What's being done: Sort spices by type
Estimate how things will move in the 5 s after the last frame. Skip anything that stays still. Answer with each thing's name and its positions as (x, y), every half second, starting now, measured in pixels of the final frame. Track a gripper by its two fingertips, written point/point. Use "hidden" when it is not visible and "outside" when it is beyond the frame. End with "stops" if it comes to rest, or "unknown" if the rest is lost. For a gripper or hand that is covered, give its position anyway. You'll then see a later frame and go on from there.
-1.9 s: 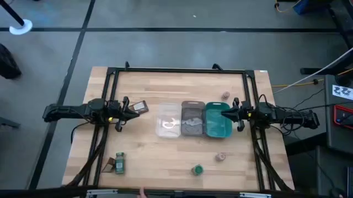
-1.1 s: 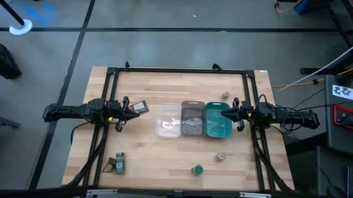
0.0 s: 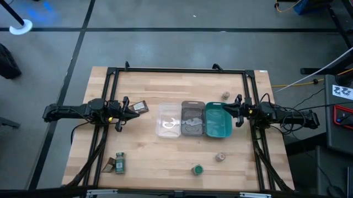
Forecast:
small pink-capped spice bottle: (225, 96) (225, 96) (225, 96) (225, 96) (225, 96) (225, 96) (222, 94) (215, 89) hidden hidden hidden
robot's right gripper: (222, 106)/(222, 105) (229, 93)/(232, 88) (230, 88)/(236, 84) (227, 85)/(233, 82) (223, 93)/(229, 91) (223, 96)/(229, 94) (223, 95)/(228, 93) (214, 86)/(219, 84) (216, 101)/(220, 98) (215, 109)/(219, 105) (210, 112)/(214, 108)

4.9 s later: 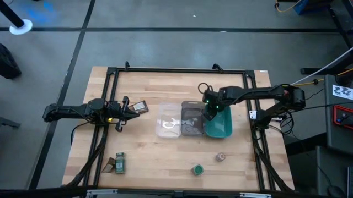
robot's left gripper: (140, 116)/(140, 116) (140, 116)/(140, 116) (139, 113)/(139, 113) (133, 105)/(131, 109) (141, 108)/(141, 111) (161, 126)/(161, 129) (177, 139)/(176, 143) (167, 123)/(167, 130) (149, 102)/(153, 106) (146, 109)/(148, 114) (139, 109)/(140, 115)
robot's right gripper: (210, 112)/(214, 108) (210, 113)/(215, 108) (210, 115)/(216, 110) (209, 114)/(215, 109) (208, 113)/(213, 107) (209, 107)/(213, 101) (211, 105)/(216, 98) stops

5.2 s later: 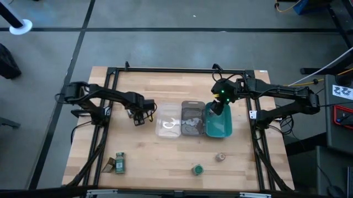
brown spice packet with white label: (138, 109) (138, 109) (137, 109) (141, 106) (145, 105) (169, 105) (186, 107) (187, 108) (188, 108) (189, 107) (191, 108)
robot's left gripper: (138, 109)/(139, 115) (137, 110)/(138, 114) (138, 111)/(138, 111) (141, 106)/(141, 107) (146, 105)/(146, 105) (167, 110)/(167, 111) (182, 110)/(182, 110) (182, 113)/(182, 113) (183, 111)/(182, 113) (180, 106)/(180, 111) (179, 106)/(179, 112)
robot's right gripper: (211, 105)/(215, 98) (211, 105)/(215, 98) (211, 105)/(215, 98) (211, 105)/(215, 98) (208, 104)/(211, 96) (201, 105)/(200, 96) (192, 108)/(190, 98) (190, 110)/(188, 103) (189, 107)/(189, 106) (197, 106)/(197, 106) (201, 105)/(201, 105)

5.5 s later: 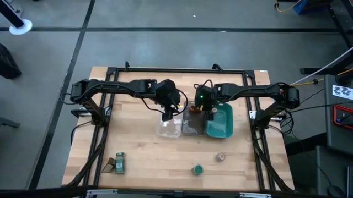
robot's left gripper: (179, 106)/(179, 112) (179, 106)/(179, 112) (179, 106)/(179, 112) (177, 107)/(177, 112) (150, 116)/(152, 121) (129, 131)/(133, 136) (115, 147)/(120, 151) (108, 158)/(113, 162) (108, 161)/(112, 165) (109, 159)/(111, 161) (111, 158)/(111, 158)
robot's right gripper: (200, 108)/(200, 108) (199, 107)/(199, 107) (200, 104)/(200, 99) (201, 102)/(201, 96) (202, 99)/(202, 93) (203, 99)/(203, 93) (205, 100)/(205, 94) stops

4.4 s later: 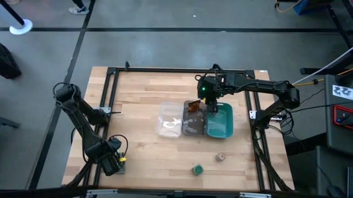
brown spice packet: hidden hidden hidden (164, 124) (172, 122) (175, 122) (174, 122) hidden hidden hidden (176, 116)
robot's left gripper: (108, 158)/(112, 161) (111, 159)/(111, 159) (117, 140)/(117, 140) (156, 118)/(156, 118) (178, 110)/(178, 110) (175, 109)/(176, 113) (172, 120)/(173, 124) (173, 125)/(172, 130) (174, 125)/(173, 130) stops
robot's right gripper: (205, 100)/(206, 94) (206, 100)/(206, 94) (211, 96)/(212, 90) (216, 99)/(217, 93) (217, 102)/(218, 96) stops

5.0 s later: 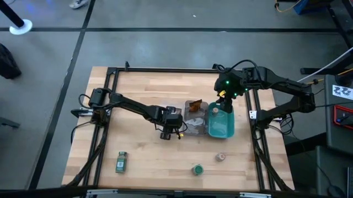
brown spice packet: (176, 116) (176, 116) (177, 116) (179, 111) (181, 108) (184, 107) (187, 107) (192, 106) (197, 105) (198, 109) (199, 111)
robot's left gripper: (174, 123)/(173, 127) (173, 124)/(173, 125) (176, 122)/(176, 123) (176, 115)/(176, 116) (178, 108)/(178, 108) (179, 109)/(179, 109) (179, 109)/(179, 110) (177, 104)/(177, 109) (172, 101)/(172, 107) (168, 96)/(169, 102) (168, 92)/(168, 98)
robot's right gripper: (216, 102)/(218, 96) (216, 102)/(218, 96) (216, 102)/(217, 96) (211, 102)/(210, 95) (199, 99)/(197, 92) (192, 107)/(189, 100) (189, 104)/(188, 101) (194, 102)/(194, 102) (205, 105)/(205, 105) (209, 112)/(209, 112) (211, 113)/(211, 113)

